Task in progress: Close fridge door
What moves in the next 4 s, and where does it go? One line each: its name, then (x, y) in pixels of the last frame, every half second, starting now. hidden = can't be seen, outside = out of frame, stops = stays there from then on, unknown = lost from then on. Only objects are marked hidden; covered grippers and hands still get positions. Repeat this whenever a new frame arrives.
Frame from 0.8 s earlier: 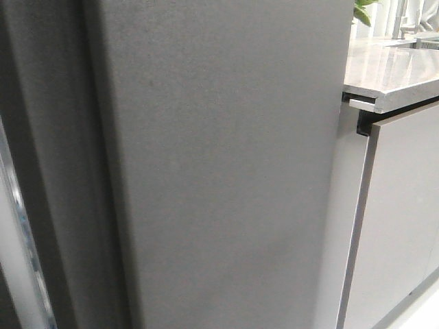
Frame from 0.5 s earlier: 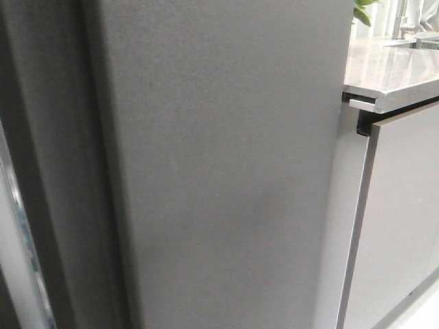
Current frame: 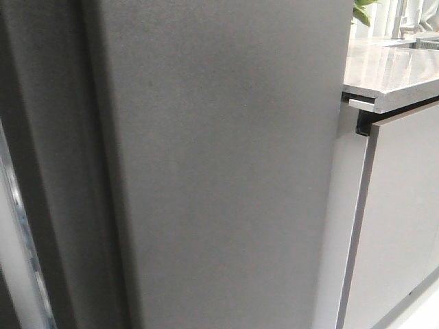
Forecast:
dark gray fridge door: (221, 159) (221, 159) (208, 158) (194, 158) (183, 158) (173, 159) (165, 159) stops

